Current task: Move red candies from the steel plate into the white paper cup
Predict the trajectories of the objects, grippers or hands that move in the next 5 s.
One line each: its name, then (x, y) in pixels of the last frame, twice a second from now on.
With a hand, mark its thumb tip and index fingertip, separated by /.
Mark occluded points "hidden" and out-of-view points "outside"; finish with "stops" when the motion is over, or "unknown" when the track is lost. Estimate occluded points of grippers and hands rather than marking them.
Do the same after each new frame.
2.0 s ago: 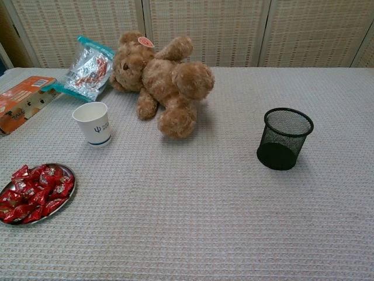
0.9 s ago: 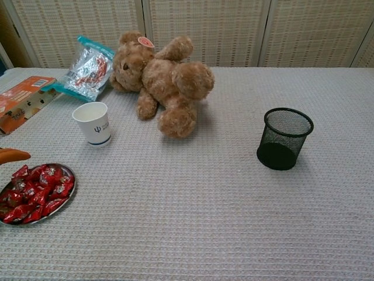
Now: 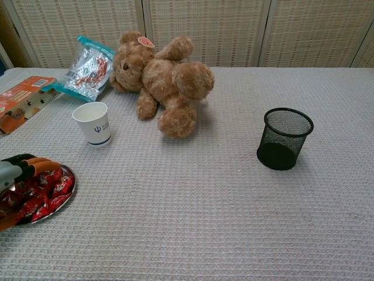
red wrapped candy: (49, 177) (46, 185) (40, 190) (37, 194) (36, 195) (35, 190) (35, 181) (32, 161) (44, 128) (74, 99) (98, 104)
red wrapped candy: (32, 207) (32, 207) (33, 204) (35, 207) (33, 214) (19, 228) (7, 237) stops
red wrapped candy: (23, 178) (23, 184) (22, 187) (21, 188) (21, 187) (23, 183) (24, 173) (22, 149) (36, 114) (68, 84) (93, 89)
red wrapped candy: (37, 177) (33, 183) (29, 187) (26, 190) (25, 190) (28, 186) (31, 182) (33, 180) stops
red wrapped candy: (23, 190) (21, 192) (17, 196) (15, 198) (15, 197) (16, 196) (19, 195) stops
five-fingered robot hand: (20, 217)/(60, 167) (20, 216)/(56, 178) (24, 214)/(47, 186) (27, 211)/(43, 193) (31, 205)/(42, 194) (36, 195)/(43, 189) (34, 181)/(40, 181) (30, 154)/(35, 163) (43, 120)/(48, 131) (73, 91)/(77, 101) (97, 96)/(101, 107)

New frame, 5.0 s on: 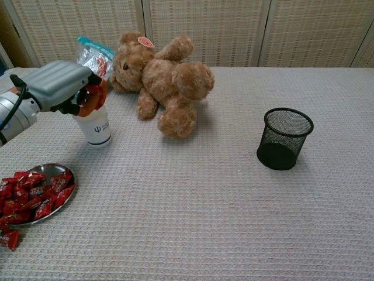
red wrapped candy: (98, 104) (101, 114) (106, 145) (103, 164) (103, 164) (103, 164) (102, 164) (99, 153) (85, 105) (89, 122) hidden
five-fingered robot hand: (97, 95)/(100, 107) (99, 101)/(102, 109) (96, 106)/(102, 106) (92, 106)/(106, 92) (82, 128)/(103, 97) (84, 164)/(101, 144) (92, 171)/(103, 158) (91, 158)/(93, 152) (78, 112)/(78, 104) (76, 113)/(81, 105) (63, 114)/(78, 95)

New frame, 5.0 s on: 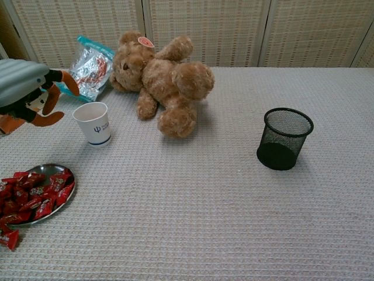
red wrapped candy: (57, 183) (57, 183) (57, 183) (57, 183) (57, 183) (57, 183) (54, 189) (50, 192) (44, 199) (40, 203) (40, 187)
red wrapped candy: (39, 191) (39, 191) (39, 191) (39, 191) (39, 191) (38, 191) (36, 192) (35, 193) (32, 202) (28, 207) (26, 192)
red wrapped candy: (34, 180) (34, 180) (34, 180) (35, 180) (38, 179) (39, 179) (36, 183) (34, 185) (31, 187) (41, 179) (42, 180)
five-fingered robot hand: (63, 114)/(78, 95) (18, 166)/(40, 135) (2, 198)/(27, 161) (5, 206)/(33, 171) (15, 208)/(46, 172) (26, 212)/(61, 165) (29, 214)/(62, 178) (32, 212)/(61, 184) (31, 213)/(51, 192) (29, 213)/(37, 197) (30, 198)/(34, 183)

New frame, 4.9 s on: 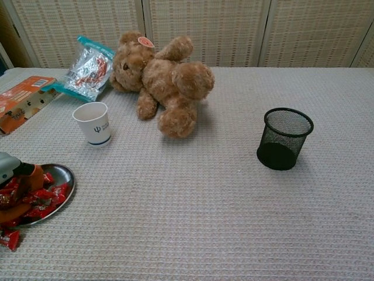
red wrapped candy: (40, 195) (39, 155) (68, 109) (88, 102) (98, 106) (102, 106) hidden hidden hidden hidden hidden
red wrapped candy: (27, 200) (22, 160) (56, 113) (77, 106) (85, 109) (84, 106) (80, 104) (88, 120) stops
five-fingered robot hand: (30, 206)/(35, 190) (29, 164)/(31, 155) (59, 116)/(60, 108) (79, 111)/(80, 102) (88, 114)/(90, 104) (88, 110)/(96, 102) (84, 108)/(92, 101) (89, 109)/(104, 90) (50, 142)/(75, 108) (14, 196)/(46, 157) (15, 204)/(48, 176)

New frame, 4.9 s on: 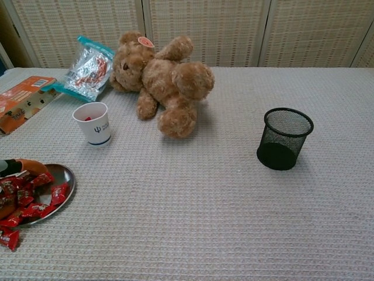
red wrapped candy: (42, 180) (39, 186) (36, 188) (27, 197) (22, 200) (20, 184) (32, 147) (64, 98) (86, 98) (93, 104) (94, 107)
red wrapped candy: (25, 196) (22, 199) (21, 199) (12, 204) (6, 204) (5, 188) (17, 149) (49, 97) (74, 97) (83, 103) (84, 105)
five-fingered robot hand: (15, 203)/(49, 174) (16, 207)/(45, 183) (17, 207)/(41, 187) (14, 208)/(31, 194) (13, 207)/(25, 195) (13, 191)/(23, 180) (27, 152)/(35, 142) (63, 102)/(69, 95) (85, 102)/(90, 96) (92, 109)/(98, 101) (92, 112)/(98, 103)

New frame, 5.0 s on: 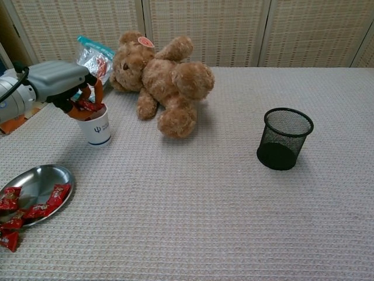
red wrapped candy: (94, 107) (93, 112) (92, 115) stops
red wrapped candy: (84, 105) (83, 105) (83, 105) (81, 104) (83, 114) stops
five-fingered robot hand: (92, 112)/(98, 103) (89, 113)/(101, 100) (87, 114)/(103, 96) (85, 112)/(106, 87) (82, 109)/(105, 77) (79, 103)/(102, 67) (16, 136)/(44, 88) outside outside outside outside

